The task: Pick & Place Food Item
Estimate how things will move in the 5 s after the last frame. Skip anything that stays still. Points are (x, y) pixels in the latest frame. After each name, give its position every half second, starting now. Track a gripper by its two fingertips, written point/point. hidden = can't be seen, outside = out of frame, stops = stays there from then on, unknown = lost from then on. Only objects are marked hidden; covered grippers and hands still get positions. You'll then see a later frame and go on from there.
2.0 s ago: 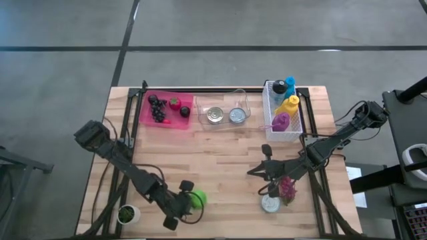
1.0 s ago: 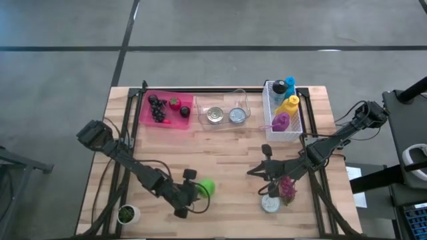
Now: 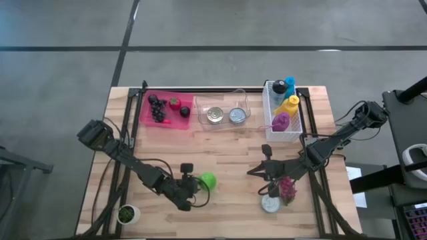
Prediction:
green apple: (207, 181) (207, 181) (208, 182) (209, 182) (206, 170) (197, 144) (184, 139) (184, 138) (187, 137) (189, 138) hidden
robot's left gripper: (200, 184)/(200, 189) (200, 185)/(200, 186) (201, 186)/(201, 186) (203, 186)/(203, 187) (201, 173)/(201, 173) (194, 145)/(194, 145) (184, 117)/(184, 117) (183, 115)/(183, 115) (187, 133)/(187, 133) (191, 140)/(191, 140) (190, 136)/(191, 138)

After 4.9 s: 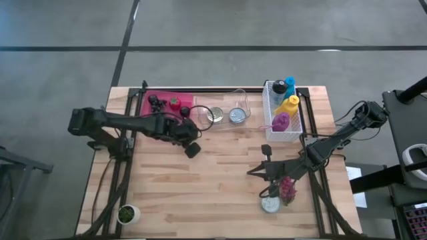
green apple: hidden (184, 137) (184, 137) (185, 137) (185, 137) (184, 136) (183, 133) hidden hidden (174, 117) hidden
robot's left gripper: (191, 138)/(191, 139) (181, 132)/(191, 137) (179, 130)/(192, 136) (179, 132)/(193, 138) (180, 132)/(192, 138) (181, 132)/(192, 137) (177, 117)/(189, 123) (168, 108)/(181, 111) (168, 109)/(184, 113) (177, 111)/(190, 116) (188, 118)/(200, 126)

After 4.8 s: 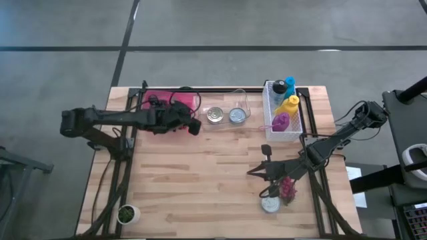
tin can with blue label: (270, 203) (270, 203) (270, 203) (270, 203) (270, 203) (270, 203) (270, 203) (267, 202) (252, 189) (240, 177) (236, 172)
robot's left gripper: (185, 113)/(197, 119) (191, 126)/(201, 136) (194, 131)/(203, 142) (198, 145)/(202, 160) (198, 147)/(201, 163) stops
robot's right gripper: (248, 173)/(248, 173) (249, 182)/(249, 182) (249, 182)/(249, 182) (249, 181)/(249, 181) (249, 181)/(249, 181) (257, 191)/(257, 191) (265, 204)/(265, 204) (262, 201)/(262, 201) (246, 181)/(246, 181) (236, 169)/(236, 169) (233, 164)/(233, 163)

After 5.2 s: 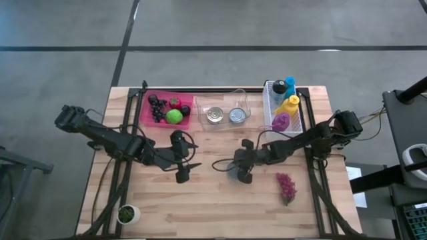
robot's right gripper: (233, 163)/(233, 163) (242, 161)/(242, 161) stops

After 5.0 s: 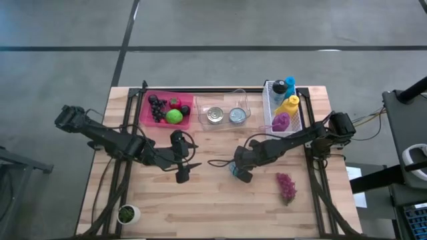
robot's right gripper: (242, 163)/(242, 163) (245, 163)/(245, 163) (245, 163)/(245, 163) (247, 163)/(247, 163) (249, 163)/(249, 163) (250, 162)/(250, 162) (249, 165)/(249, 165) (250, 176)/(250, 176) (250, 178)/(249, 173) stops

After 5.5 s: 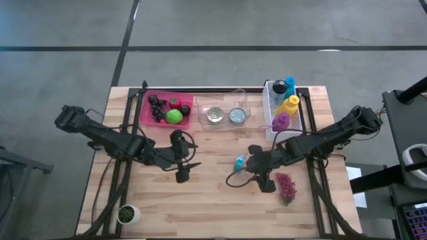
robot's right gripper: (249, 180)/(246, 172) (249, 182)/(244, 167) (249, 182)/(244, 165) (248, 182)/(242, 165) (244, 178)/(236, 162) (242, 173)/(234, 158) (243, 175)/(236, 160) (243, 175)/(237, 160) (242, 173)/(237, 162) (241, 170)/(239, 165) (234, 166)/(232, 160)

